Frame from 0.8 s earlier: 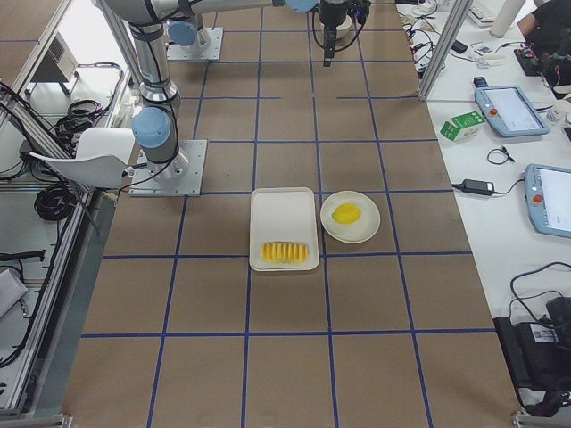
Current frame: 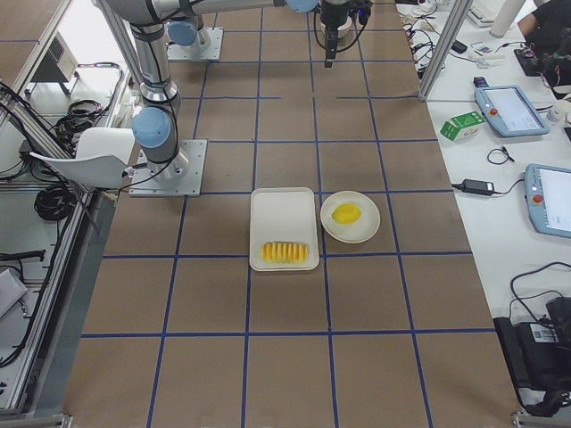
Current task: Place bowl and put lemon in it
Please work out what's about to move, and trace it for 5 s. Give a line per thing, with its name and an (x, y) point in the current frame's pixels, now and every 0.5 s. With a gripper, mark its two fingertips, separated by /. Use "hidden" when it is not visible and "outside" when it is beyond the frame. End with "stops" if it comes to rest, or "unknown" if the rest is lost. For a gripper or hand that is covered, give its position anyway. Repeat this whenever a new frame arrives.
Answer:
white bowl: (335, 26) hidden hidden hidden (335, 26) (335, 26) (335, 27) (336, 33) (338, 43) (339, 52) hidden
yellow lemon: (346, 213) (346, 213) (346, 213) (346, 213) (346, 213) (346, 213) (346, 213) (346, 205) (346, 193) (346, 182) (344, 158)
right gripper: (328, 68)/(328, 63) (341, 91)/(341, 86) (354, 115)/(353, 110) (360, 158)/(358, 151) (364, 197)/(361, 188) (359, 214)/(355, 201) (356, 221)/(352, 207) (355, 214)/(351, 200) (355, 202)/(351, 189) (354, 191)/(351, 178) (352, 166)/(349, 154)
left gripper: outside outside outside outside (335, 11)/(335, 6) (335, 19)/(335, 13) (335, 21)/(335, 17) (335, 28)/(335, 24) (336, 37)/(336, 33) (336, 46)/(336, 42) (330, 59)/(330, 55)

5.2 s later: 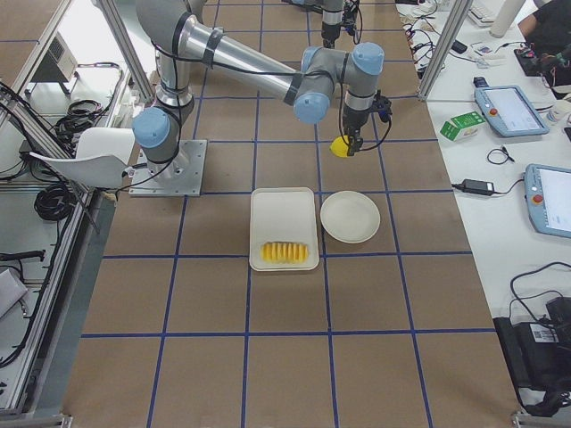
yellow lemon: (343, 147) (337, 110) (331, 95) (325, 81) (320, 71) (320, 75) (320, 80) (320, 83) (321, 85) stops
right gripper: (351, 156)/(348, 144) (343, 119)/(341, 108) (336, 103)/(335, 92) (328, 90)/(328, 79) (322, 79)/(322, 69) (322, 82)/(322, 73) (323, 86)/(323, 76) (323, 87)/(323, 78) (326, 82)/(326, 74) (329, 77)/(329, 69) (330, 73)/(330, 65)
left gripper: (327, 64)/(327, 61) (320, 80)/(320, 76) outside outside outside outside outside outside outside outside outside

